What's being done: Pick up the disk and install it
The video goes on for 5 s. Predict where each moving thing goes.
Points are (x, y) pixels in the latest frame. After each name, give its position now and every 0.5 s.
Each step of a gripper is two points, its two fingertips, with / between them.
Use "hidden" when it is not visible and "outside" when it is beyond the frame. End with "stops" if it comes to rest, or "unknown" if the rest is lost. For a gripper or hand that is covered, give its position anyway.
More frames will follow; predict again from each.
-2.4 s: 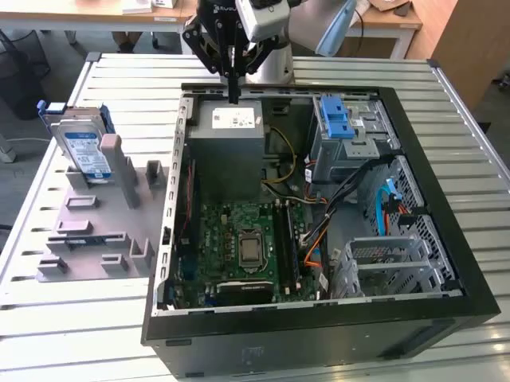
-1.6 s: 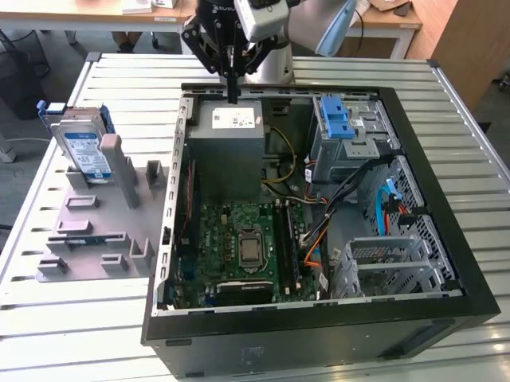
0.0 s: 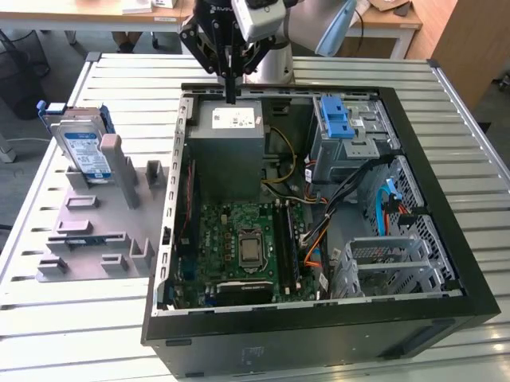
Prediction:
black robot gripper: (229, 103)/(233, 103) (228, 103)/(233, 103) (227, 103)/(232, 103) (226, 103)/(231, 103) (226, 103)/(230, 103) (225, 103)/(230, 103) (223, 103)/(228, 103) (222, 103)/(226, 103) stops

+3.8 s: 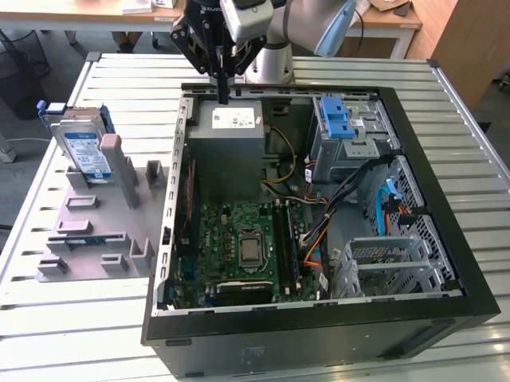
black robot gripper: (221, 103)/(226, 103) (220, 103)/(224, 103) (218, 103)/(223, 103) (217, 103)/(222, 103) (216, 103)/(221, 103) (214, 103)/(219, 103) (213, 103)/(218, 103) (212, 103)/(216, 103) (210, 104)/(215, 104) stops

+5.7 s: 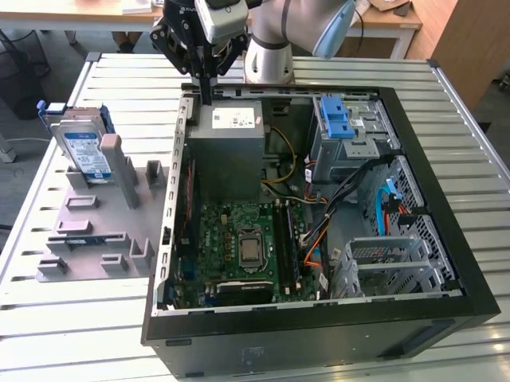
black robot gripper: (205, 104)/(210, 104) (203, 104)/(207, 104) (200, 104)/(205, 104) (198, 104)/(202, 104) (196, 104)/(201, 104) (194, 104)/(199, 104) (192, 103)/(196, 103) (190, 102)/(194, 102) (188, 101)/(192, 101) (185, 100)/(189, 100) (182, 99)/(186, 99)

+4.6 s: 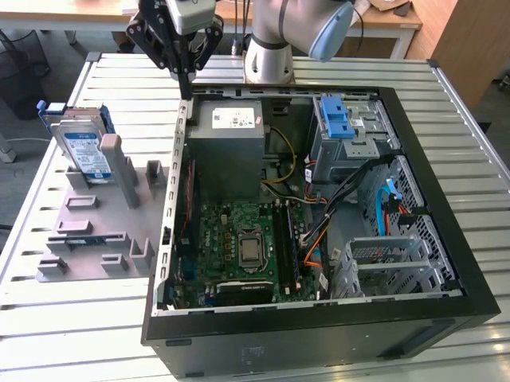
black robot gripper: (184, 99)/(189, 99) (181, 98)/(186, 98) (178, 98)/(183, 98) (175, 97)/(180, 97) (172, 96)/(177, 96) (169, 95)/(174, 95) (166, 94)/(171, 94) (163, 93)/(168, 93) (160, 92)/(165, 93) (157, 91)/(162, 92) (155, 91)/(160, 91)

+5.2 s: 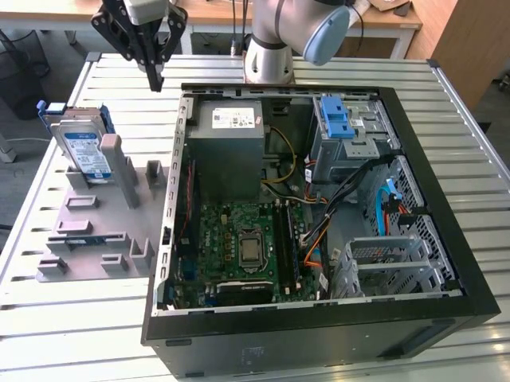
black robot gripper: (154, 91)/(159, 91) (151, 90)/(155, 90) (148, 89)/(153, 90) (145, 88)/(150, 89) (142, 88)/(147, 88) (140, 87)/(145, 88) (137, 87)/(142, 87) (134, 86)/(139, 87) (131, 85)/(136, 86) (128, 85)/(133, 85) (125, 84)/(130, 85)

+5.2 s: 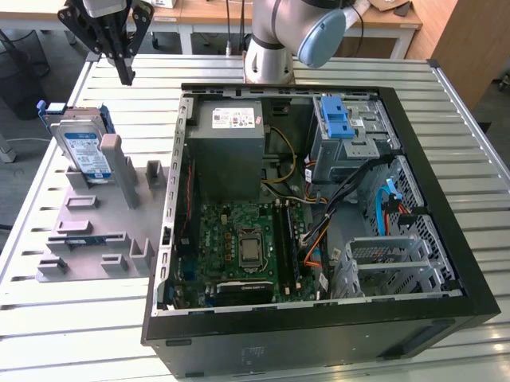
black robot gripper: (124, 84)/(129, 85) (121, 84)/(126, 84) (119, 83)/(123, 84) (118, 83)/(122, 84) (117, 83)/(121, 84) (116, 83)/(120, 84) (114, 83)/(118, 84) (112, 83)/(117, 84) (110, 83)/(115, 84) (107, 83)/(112, 84) (104, 84)/(109, 84)

